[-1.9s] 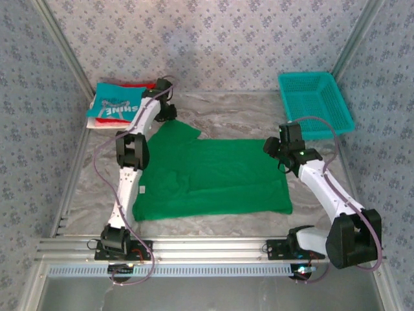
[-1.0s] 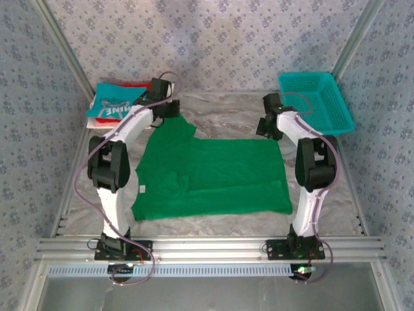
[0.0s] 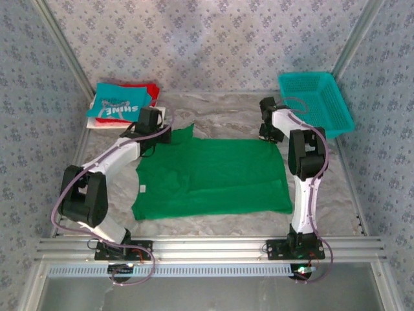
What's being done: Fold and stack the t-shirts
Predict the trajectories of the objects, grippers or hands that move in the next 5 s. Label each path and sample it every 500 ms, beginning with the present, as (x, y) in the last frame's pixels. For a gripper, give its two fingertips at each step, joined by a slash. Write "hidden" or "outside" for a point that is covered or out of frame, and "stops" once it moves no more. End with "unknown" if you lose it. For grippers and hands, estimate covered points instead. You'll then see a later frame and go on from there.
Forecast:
green t-shirt: (210, 176) (210, 173) (215, 168) (217, 172) (219, 175) (219, 179) (219, 182) stops
robot's left gripper: (167, 131)/(167, 131) (162, 115)/(162, 115) (162, 110)/(162, 110) (156, 134)/(156, 134) (158, 142)/(158, 142) (157, 159)/(157, 159) (157, 175)/(158, 175) (163, 174)/(169, 174) (177, 169)/(187, 171) (182, 169)/(182, 169) (181, 175)/(185, 176)
robot's right gripper: (271, 141)/(273, 141) (273, 140)/(273, 140) (278, 131)/(278, 131) (280, 134)/(280, 134) (279, 130)/(279, 130) (282, 137)/(282, 137) (284, 153)/(288, 155) (280, 159)/(286, 161) (265, 156)/(271, 158) stops

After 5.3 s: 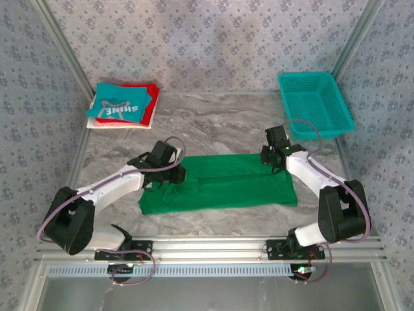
robot's left gripper: (176, 174)/(183, 175) (182, 183)/(193, 189) (185, 186)/(190, 190) (187, 184)/(194, 189) (196, 189)/(197, 189) (195, 187)/(196, 187) (193, 189)/(193, 189) (193, 184)/(193, 184) (196, 189)/(204, 194) (157, 165)/(168, 164) (161, 166)/(162, 166)

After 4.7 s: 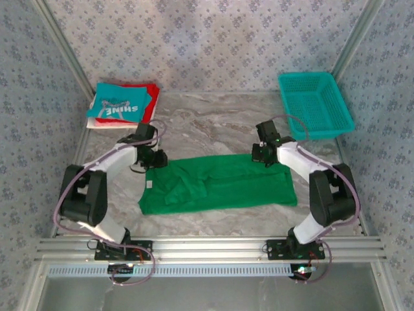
green t-shirt: (219, 183) (214, 181) (220, 178) (220, 178) (220, 178) (220, 178) (220, 178) (220, 178) (221, 177) (227, 165) (229, 162)
robot's left gripper: (160, 164)/(165, 163) (157, 162)/(157, 162) (151, 158)/(152, 157) (159, 174)/(165, 171) (166, 176)/(170, 174) (166, 176)/(166, 176) (154, 178)/(161, 175) (157, 163)/(164, 160) (163, 172)/(169, 170) (183, 132)/(189, 130) (175, 117)/(183, 115)
robot's right gripper: (259, 156)/(261, 156) (270, 163)/(271, 164) (277, 164)/(278, 164) (276, 164)/(277, 164) (275, 164)/(276, 164) (276, 164)/(277, 164) (276, 164)/(277, 164) (274, 162)/(279, 164) (271, 154)/(278, 155) (273, 153)/(285, 156) (265, 158)/(278, 160)

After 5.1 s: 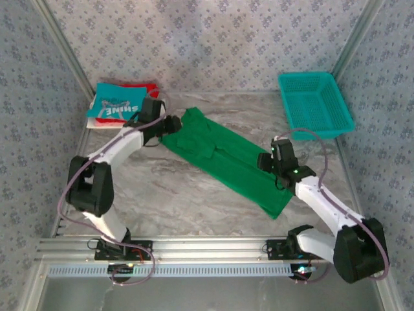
green t-shirt: (229, 162) (230, 162) (236, 159) (233, 152) (231, 148) (230, 148) (220, 151) (217, 152) stops
robot's left gripper: (173, 126)/(179, 124) (177, 152)/(182, 150) (187, 135)/(191, 134) (175, 110)/(180, 109) (208, 160)/(213, 159) (210, 160)/(214, 159) (174, 151)/(178, 149) (178, 165)/(185, 164) (194, 198)/(201, 197) (197, 199)/(197, 199) (185, 197)/(185, 197)
robot's right gripper: (262, 158)/(274, 160) (255, 150)/(268, 152) (258, 149)/(271, 151) (257, 154)/(271, 156) (263, 159)/(268, 160) (261, 167)/(264, 167) (234, 177)/(237, 178) (236, 165)/(241, 167) (239, 172)/(244, 174) (238, 173)/(243, 174) (235, 175)/(239, 176)

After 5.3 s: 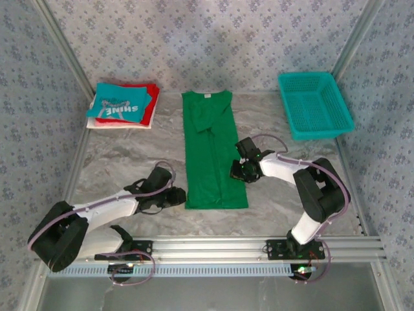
robot's left gripper: (179, 199)/(185, 198) (186, 199)/(190, 198) (192, 196)/(192, 196) (176, 201)/(184, 198) (177, 201)/(185, 198) (179, 202)/(186, 200) (182, 201)/(188, 199) (179, 201)/(186, 199) (178, 194)/(186, 191) (168, 194)/(176, 191) (170, 196)/(178, 193)
robot's right gripper: (233, 176)/(237, 177) (232, 175)/(236, 176) (228, 175)/(232, 176) (231, 177)/(235, 178) (238, 187)/(248, 190) (240, 198)/(249, 201) (233, 204)/(240, 207) (239, 199)/(247, 201) (257, 198)/(266, 202) (257, 204)/(266, 207) (255, 205)/(265, 207)

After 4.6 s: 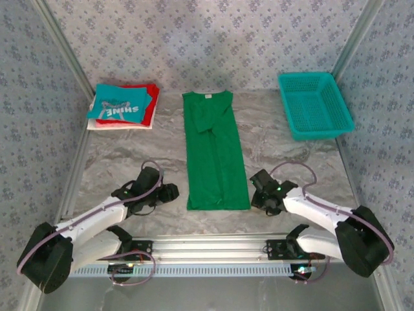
robot's left gripper: (168, 195)/(176, 192) (173, 198)/(181, 196) (186, 202)/(193, 200) (190, 202)/(197, 200) (187, 203)/(194, 201) (192, 202)/(192, 202) (188, 200)/(188, 200) (186, 201)/(186, 201) (183, 202)/(183, 202) (179, 212)/(179, 212) (175, 182)/(175, 182)
robot's right gripper: (256, 204)/(266, 208) (255, 204)/(265, 207) (241, 206)/(250, 209) (243, 203)/(251, 206) (243, 199)/(252, 203) (242, 196)/(250, 199) (240, 197)/(248, 200) (237, 200)/(244, 203) (238, 203)/(238, 203) (239, 213)/(239, 214) (235, 181)/(235, 181)

